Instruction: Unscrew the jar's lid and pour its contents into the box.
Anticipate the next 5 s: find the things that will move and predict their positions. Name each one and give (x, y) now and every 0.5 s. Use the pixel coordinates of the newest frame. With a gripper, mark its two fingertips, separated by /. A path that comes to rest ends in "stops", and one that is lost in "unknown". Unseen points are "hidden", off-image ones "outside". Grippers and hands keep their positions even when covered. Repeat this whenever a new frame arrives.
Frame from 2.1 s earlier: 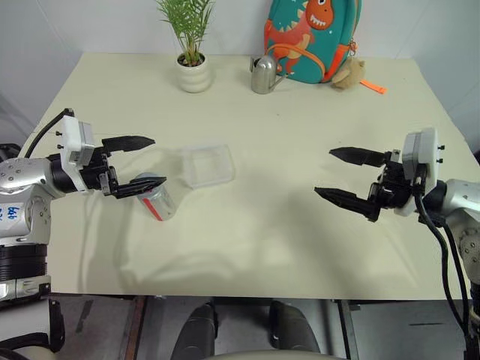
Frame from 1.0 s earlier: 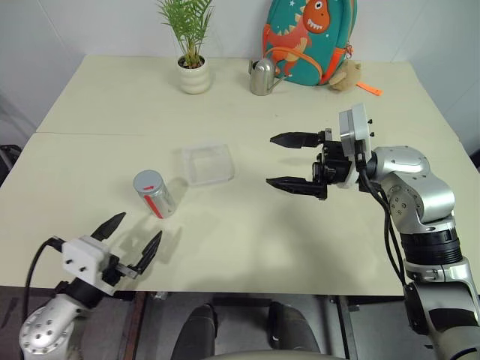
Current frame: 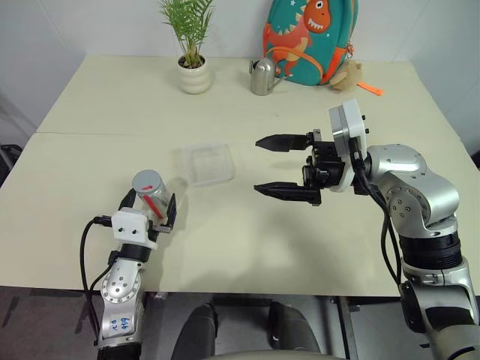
silver jar with red stripe: (155, 196) (161, 191) (188, 157) (218, 161) (221, 163) (223, 166) stops
gray lid with red arrow: (148, 182) (157, 178) (185, 140) (216, 141) (218, 142) (220, 144) stops
left gripper: (135, 187)/(174, 193) (147, 188)/(174, 184) (182, 148)/(205, 162) (212, 153)/(232, 170) (215, 155)/(235, 171) (219, 156)/(237, 175) stops
right gripper: (255, 143)/(253, 187) (254, 142)/(251, 184) (224, 115)/(207, 152) (209, 118)/(192, 149) (209, 119)/(197, 147) (218, 107)/(211, 145) (223, 99)/(217, 142) (235, 100)/(228, 140) (248, 101)/(240, 138) (266, 99)/(255, 131) (227, 112)/(220, 150)

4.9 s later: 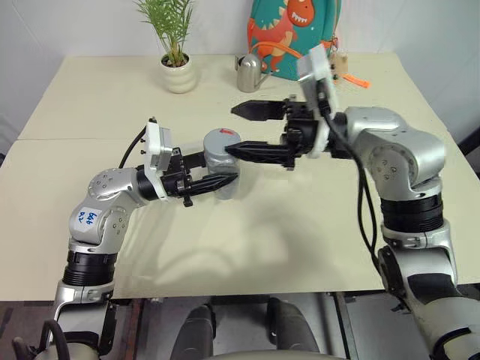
silver jar with red stripe: (223, 166) (223, 166) (222, 166) (221, 169) (222, 170) (223, 171) (223, 171) (223, 170) (220, 167) (210, 168) (198, 157)
gray lid with red arrow: (222, 142) (223, 142) (221, 142) (220, 147) (221, 148) (222, 148) (222, 148) (221, 147) (217, 142) (288, 156) (319, 191)
left gripper: (222, 156)/(239, 175) (222, 156)/(239, 175) (221, 156)/(237, 175) (220, 159)/(235, 178) (221, 160)/(236, 179) (221, 160)/(237, 180) (221, 160)/(238, 180) (221, 160)/(237, 180) (218, 157)/(235, 177) (208, 160)/(225, 177) (195, 151)/(215, 165)
right gripper: (231, 110)/(224, 148) (212, 121)/(203, 158) (237, 121)/(230, 157) (251, 128)/(246, 163) (215, 123)/(211, 164) (220, 122)/(214, 161) (225, 126)/(221, 166) (219, 129)/(216, 168) (208, 128)/(206, 155) (286, 145)/(275, 158) (331, 175)/(307, 191)

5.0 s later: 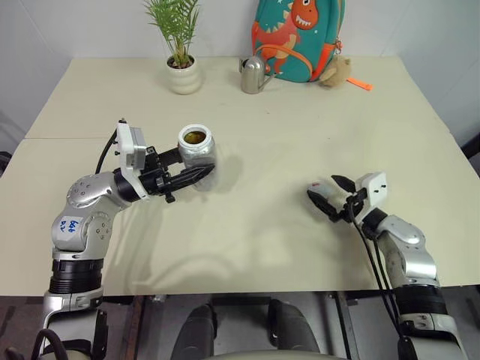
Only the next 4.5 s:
silver jar with red stripe: (198, 157) (182, 132) (163, 102) (145, 73) (168, 85) (145, 99) (102, 138) (95, 158) (90, 162) (89, 163)
left gripper: (195, 151)/(215, 165) (180, 127)/(197, 135) (164, 98)/(177, 98) (147, 69)/(156, 61) (169, 85)/(183, 82) (143, 93)/(157, 89) (88, 133)/(115, 135) (78, 157)/(107, 159) (64, 180)/(97, 194) (117, 175)/(142, 206)
right gripper: (331, 175)/(307, 191) (319, 159)/(298, 178) (301, 139)/(282, 165) (284, 119)/(267, 152) (279, 122)/(261, 154) (277, 127)/(259, 159) (271, 137)/(255, 172) (271, 142)/(256, 178) (276, 151)/(266, 188) (303, 156)/(293, 192)

